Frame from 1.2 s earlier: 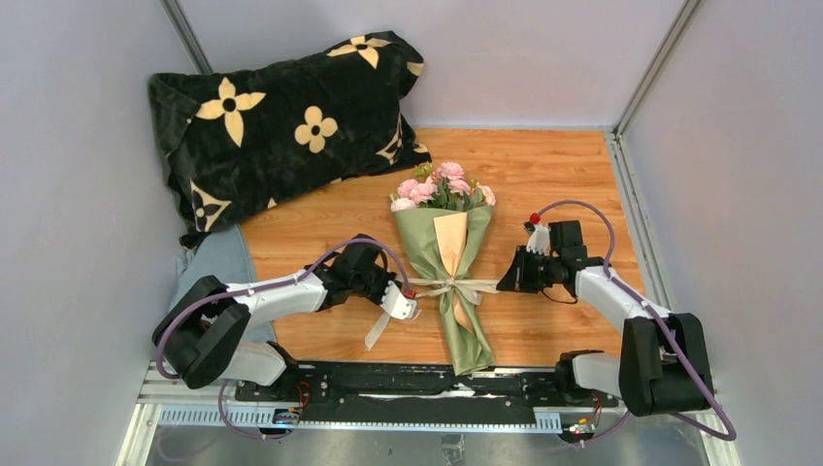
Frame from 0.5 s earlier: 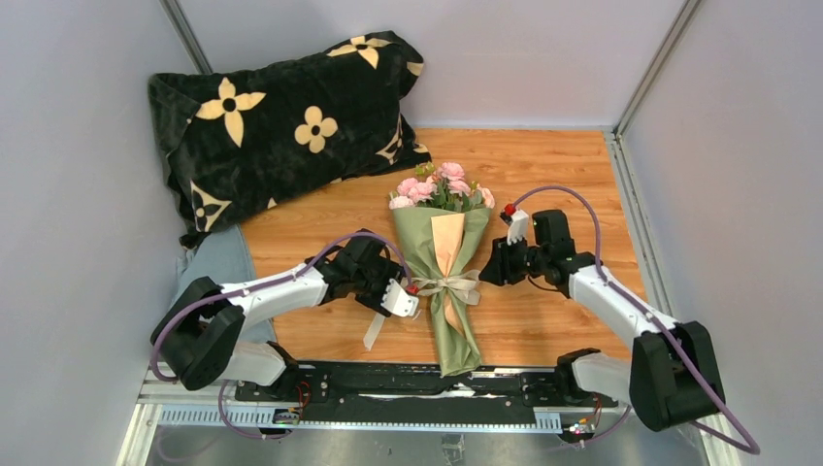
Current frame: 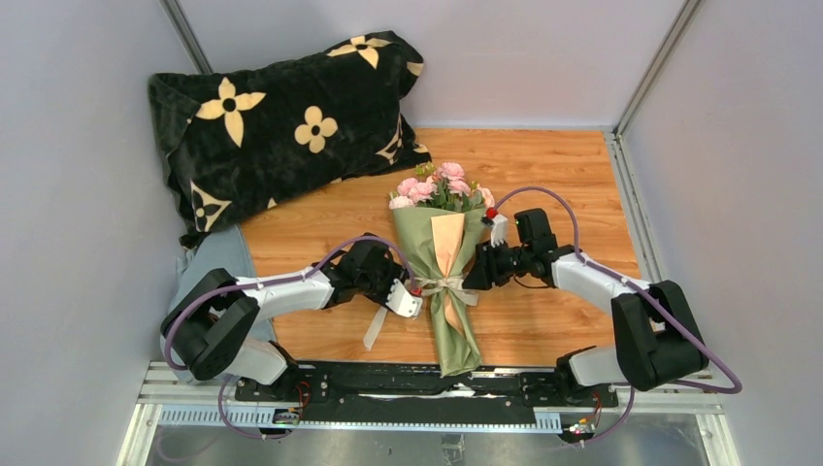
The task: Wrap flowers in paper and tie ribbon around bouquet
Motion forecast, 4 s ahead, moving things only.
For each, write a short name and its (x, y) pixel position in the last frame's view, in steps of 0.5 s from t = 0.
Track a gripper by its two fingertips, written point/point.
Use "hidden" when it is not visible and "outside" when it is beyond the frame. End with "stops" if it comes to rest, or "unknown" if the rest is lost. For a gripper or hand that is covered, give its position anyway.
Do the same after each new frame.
robot's left gripper: (397, 268)/(391, 287) (392, 282)/(392, 282) (390, 279)/(390, 279) (384, 274)/(384, 274) (380, 271)/(380, 271) (381, 271)/(381, 271) (379, 249)/(379, 249) (378, 254)/(378, 254) (367, 239)/(366, 273)
robot's right gripper: (463, 285)/(471, 281) (458, 287)/(466, 282) (478, 279)/(478, 279) (498, 280)/(498, 280) (486, 286)/(500, 285) (479, 288)/(486, 289) (492, 300)/(492, 300) (499, 299)/(499, 299) (504, 248)/(526, 250)

